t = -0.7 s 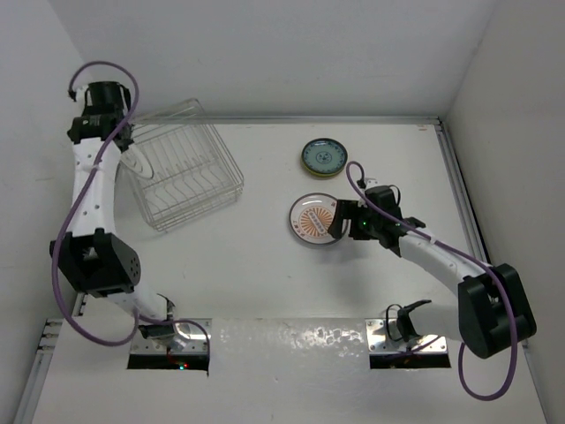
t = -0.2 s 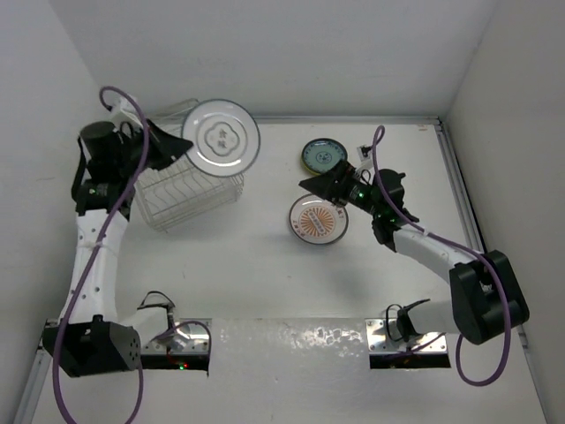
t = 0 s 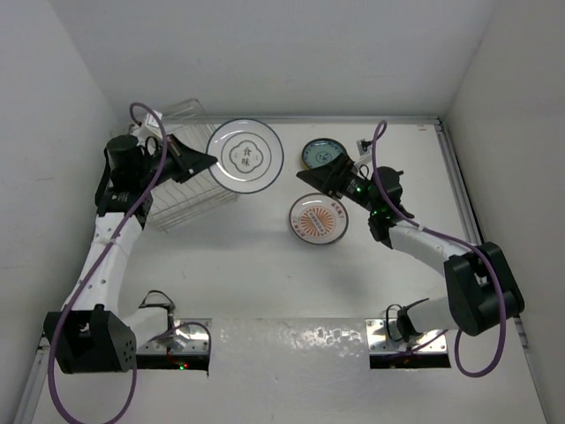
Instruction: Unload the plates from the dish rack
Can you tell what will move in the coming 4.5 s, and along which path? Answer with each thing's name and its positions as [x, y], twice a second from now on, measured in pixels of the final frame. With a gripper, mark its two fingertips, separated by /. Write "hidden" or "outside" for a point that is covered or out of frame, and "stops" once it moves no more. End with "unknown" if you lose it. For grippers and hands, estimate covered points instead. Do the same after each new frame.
white plate with dark rim: [245, 155] [256, 164] [265, 170] [307, 197] [331, 216] [321, 219] [318, 218] stops
robot's left gripper: [215, 158]/[215, 158] [232, 168]/[232, 168] [237, 171]/[237, 171] [204, 176]/[227, 163] [172, 192]/[203, 183] [170, 207]/[200, 198] [166, 207]/[197, 198] [140, 206]/[172, 191] [132, 210]/[163, 193] [137, 210]/[169, 194]
robot's right gripper: [299, 173]/[308, 179] [298, 170]/[308, 176] [289, 162]/[299, 166] [321, 191]/[321, 191] [345, 220]/[348, 222] [320, 210]/[346, 212] [337, 219]/[366, 218] [390, 206]/[427, 206] [405, 222]/[444, 223] [400, 227]/[438, 227]

